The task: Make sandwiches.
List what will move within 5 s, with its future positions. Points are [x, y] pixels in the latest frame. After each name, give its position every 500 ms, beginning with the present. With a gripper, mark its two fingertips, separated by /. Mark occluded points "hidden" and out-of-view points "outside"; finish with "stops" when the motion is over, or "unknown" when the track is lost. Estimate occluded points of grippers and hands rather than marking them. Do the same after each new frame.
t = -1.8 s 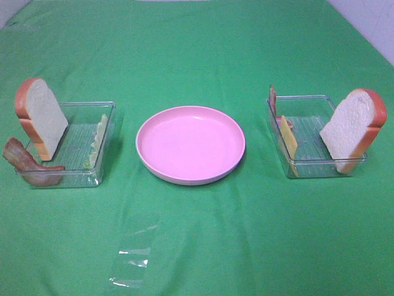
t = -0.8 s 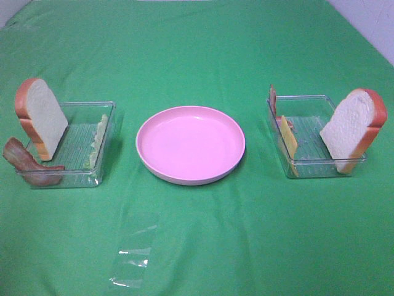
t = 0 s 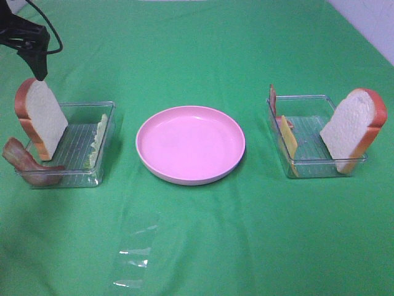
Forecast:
white bread slice: [41, 118] [41, 118] [41, 118] [41, 118] [41, 117] [29, 81] [72, 34] [156, 65] [186, 107] [198, 124] [204, 132]
left gripper: [0, 70]/[41, 81] [2, 100]/[54, 110] [12, 112]/[48, 118] [17, 113]/[41, 117] [18, 111]/[39, 115] [8, 73]/[23, 77] [44, 22]/[58, 21] [134, 59]/[147, 57] [169, 104]/[182, 101] [181, 121]/[195, 118] [184, 130]/[202, 125]

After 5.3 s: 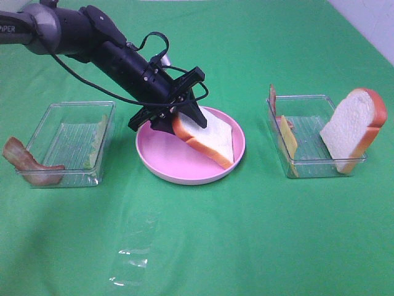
white bread slice: [203, 136] [193, 143] [191, 146] stops
pale green lettuce leaf: [97, 142] [97, 142] [97, 142] [97, 142] [96, 142] [96, 142] [95, 142] [97, 132] [105, 99] [195, 99] [219, 121]
left gripper: [179, 135]/[206, 128] [122, 112]/[174, 106] [94, 110]/[150, 112] [81, 127]/[137, 133] [74, 140]/[126, 149] [82, 141]/[116, 147] [90, 142]/[107, 145] [97, 131]/[102, 132] [102, 93]/[105, 94] [190, 96]/[194, 94] [214, 119]/[219, 117]

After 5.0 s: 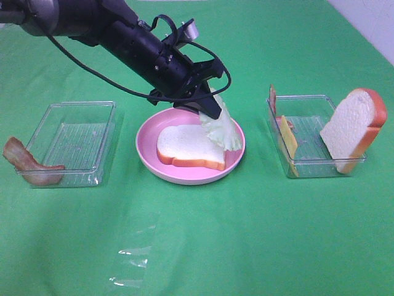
pale green lettuce leaf: [219, 121] [211, 129] [204, 137] [198, 145] stops
reddish-brown bacon strip: [31, 165] [31, 165] [31, 165] [31, 165] [31, 165] [31, 165] [31, 165] [31, 165] [31, 166] [35, 162] [56, 128]
left gripper: [214, 119]/[219, 117] [189, 113]/[208, 115] [163, 106]/[197, 113] [136, 101]/[183, 112] [41, 92]/[102, 104] [3, 120]/[38, 128] [0, 143]/[25, 149] [0, 155]/[32, 160] [6, 160]/[33, 164] [22, 157]/[27, 158] [44, 121]/[48, 122]

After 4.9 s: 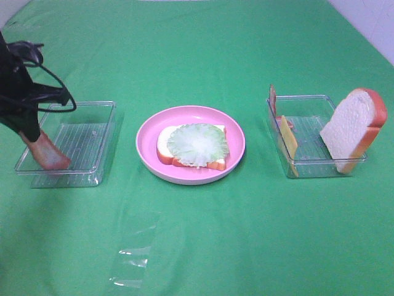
reddish-brown bacon strip: [42, 147] [92, 76] [154, 99] [217, 129] [204, 132] [195, 134] [192, 136] stops
left gripper: [30, 141]/[34, 142] [83, 68]/[88, 67] [148, 93]/[152, 92] [214, 124]/[217, 123] [193, 126]/[197, 126] [156, 109]/[173, 113] [113, 82]/[151, 91] [70, 58]/[124, 72] [28, 52]/[78, 65] [0, 47]/[48, 60] [0, 60]/[36, 71]

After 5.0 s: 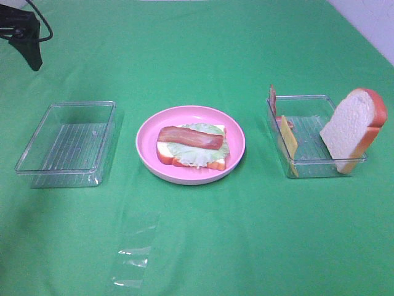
right gripper: outside outside outside outside outside outside outside outside [348, 57]/[373, 65] [276, 60]/[321, 69] [250, 73]/[299, 82]

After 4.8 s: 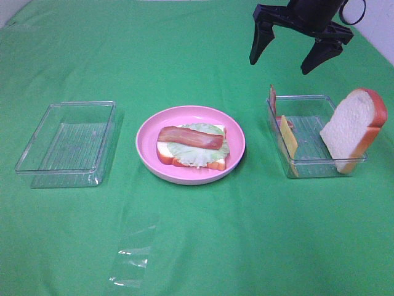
pink streaky bacon strip: [276, 112] [276, 112] [276, 112] [276, 112] [279, 112] [276, 104] [242, 73] [168, 93] [163, 123] [177, 135] [186, 137]
right gripper: [252, 64]/[303, 74] [245, 85]/[293, 94] [250, 97]/[291, 103] [261, 101]/[284, 103] [270, 101]/[281, 102] [272, 93]/[276, 94] [244, 58]/[247, 61] [167, 77]/[171, 82] [166, 109]/[170, 114] [186, 120]/[189, 124] [190, 119]/[210, 122]

